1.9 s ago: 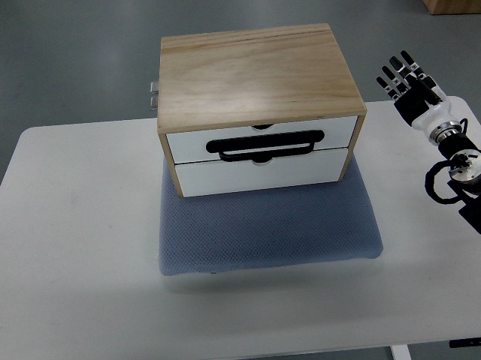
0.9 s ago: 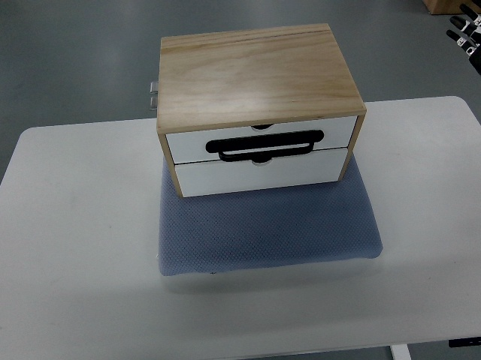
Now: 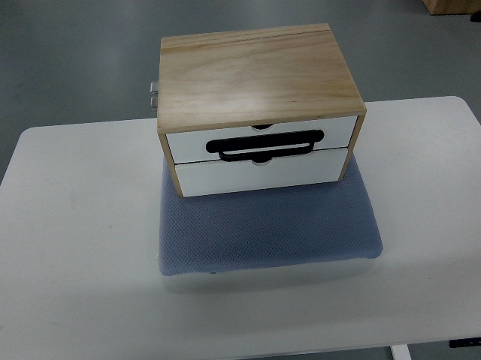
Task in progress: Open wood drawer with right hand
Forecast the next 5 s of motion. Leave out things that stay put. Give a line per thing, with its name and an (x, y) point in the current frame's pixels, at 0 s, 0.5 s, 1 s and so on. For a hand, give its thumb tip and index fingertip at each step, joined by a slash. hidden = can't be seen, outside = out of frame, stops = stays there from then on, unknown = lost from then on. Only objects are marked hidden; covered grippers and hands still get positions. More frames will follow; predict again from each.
black and white five-fingered robot hand: (471, 19)/(479, 0) (406, 70)/(371, 3) (361, 139)/(301, 58) (324, 178)/(260, 110) (317, 187)/(256, 129) (316, 190)/(263, 134) (309, 192)/(258, 138) (307, 195)/(257, 141) (306, 199)/(256, 145) (306, 202)/(254, 148) (306, 206)/(253, 151)

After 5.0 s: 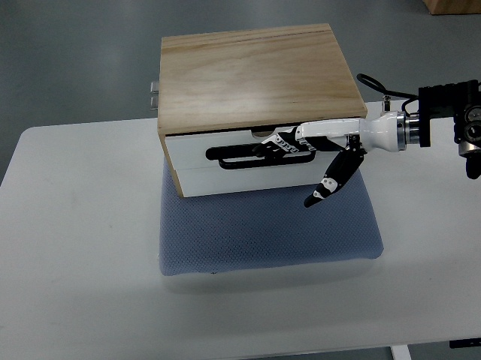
white-fronted wooden drawer with black handle: (262, 142) (263, 144) (263, 145) (263, 145) (264, 149) (265, 155) (267, 160) stops
black and white five-fingered robot hand: (306, 205)/(253, 151) (311, 210)/(254, 154) (315, 209)/(259, 153) (316, 206)/(265, 152) (316, 215)/(262, 161) (318, 230)/(260, 175) (325, 241)/(264, 186) (330, 227)/(262, 168) (362, 129)/(315, 84) (394, 32)/(368, 0) (419, 36)/(411, 14)

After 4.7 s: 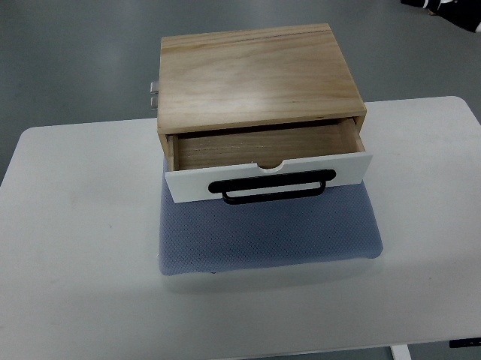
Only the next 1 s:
black and white five-fingered robot hand: (401, 2)/(391, 0) (431, 59)/(425, 23) (406, 83)/(398, 51)

